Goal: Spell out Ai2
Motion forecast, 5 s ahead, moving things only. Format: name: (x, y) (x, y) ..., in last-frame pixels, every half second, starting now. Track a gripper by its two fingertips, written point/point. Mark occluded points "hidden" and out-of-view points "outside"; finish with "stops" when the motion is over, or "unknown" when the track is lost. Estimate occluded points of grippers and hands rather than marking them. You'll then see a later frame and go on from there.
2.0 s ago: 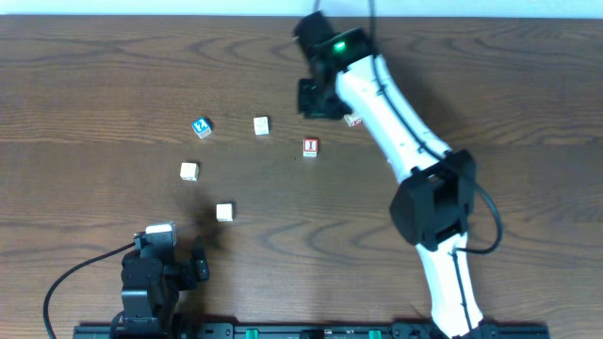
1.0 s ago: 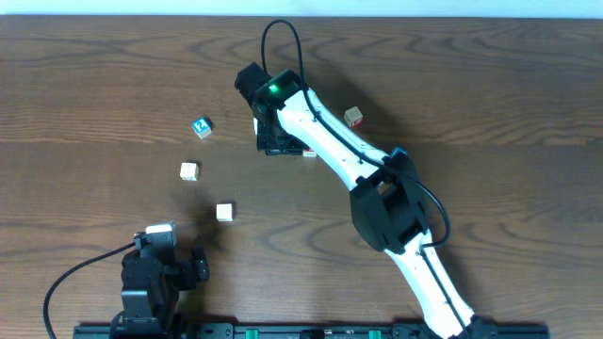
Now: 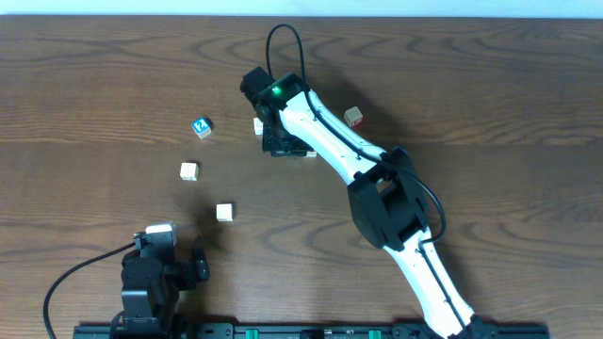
robot's right gripper: (287, 153)/(298, 153) (286, 152)/(297, 152) (285, 153)/(299, 152) (284, 153)/(300, 152) (284, 150)/(301, 150) (287, 146)/(304, 146) (282, 141)/(300, 141) (279, 134)/(298, 134) (289, 127)/(289, 127) (293, 132)/(293, 132) (294, 134)/(294, 134)

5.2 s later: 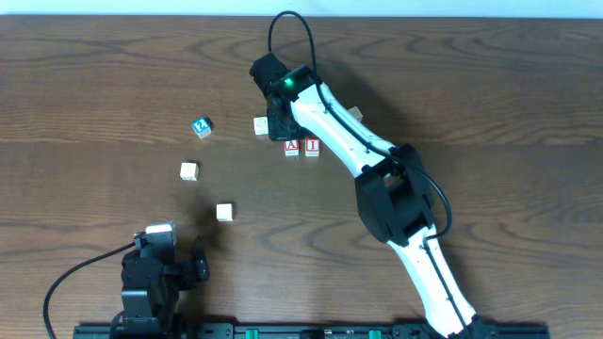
robot's right gripper: (294, 135)/(294, 135) (291, 130)/(291, 130) (282, 128)/(282, 128) (276, 145)/(276, 145) (277, 142)/(277, 142) (277, 144)/(277, 144) (279, 144)/(279, 144) (283, 145)/(283, 145) (286, 143)/(286, 143) stops

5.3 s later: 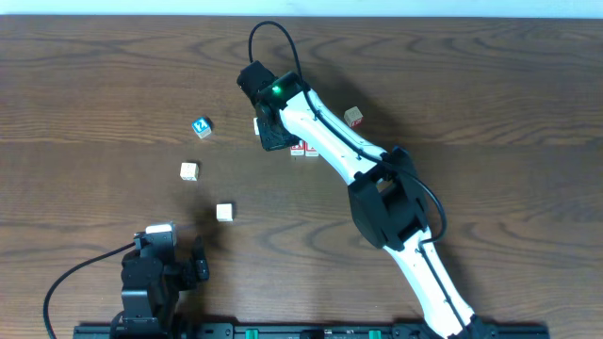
robot's right gripper: (287, 141)/(287, 141) (289, 142)/(289, 142) (290, 141)/(290, 141) (287, 137)/(287, 137) (281, 101)/(281, 101) (349, 58)/(349, 58) (482, 80)/(482, 80) (526, 223)/(526, 223) (491, 278)/(557, 280) stops

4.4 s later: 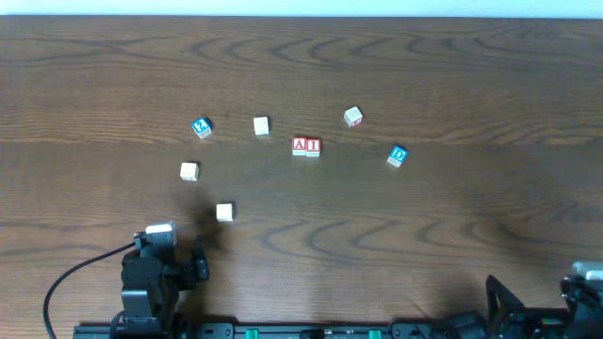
robot's left gripper: (151, 243)/(197, 239) (151, 243)/(197, 239) (153, 208)/(200, 207) (156, 207)/(203, 206) (170, 197)/(212, 196) (169, 160)/(212, 153) (160, 118)/(203, 107) (166, 116)/(206, 103) (175, 130)/(211, 109) stops

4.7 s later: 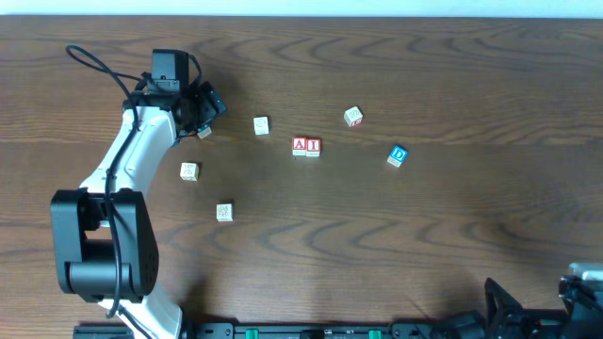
robot's left gripper: (181, 126)/(215, 103) (175, 121)/(208, 96) (180, 133)/(212, 108) (181, 132)/(212, 106) (183, 138)/(213, 113) (185, 140)/(214, 119) (189, 137)/(210, 122) (191, 135)/(208, 123) (193, 134)/(206, 124) stops

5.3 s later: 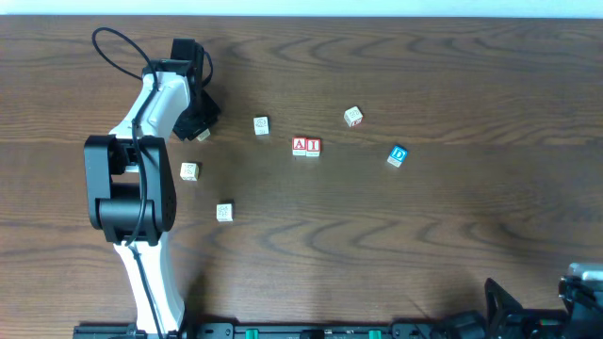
blue number 2 block: (200, 130) (213, 124) hidden hidden hidden hidden hidden hidden hidden hidden hidden
robot's left gripper: (196, 133)/(205, 127) (220, 111)/(229, 106) (299, 96)/(311, 95) (322, 108)/(333, 109) (321, 126)/(332, 127) (326, 135)/(337, 136) (328, 140)/(339, 140) stops

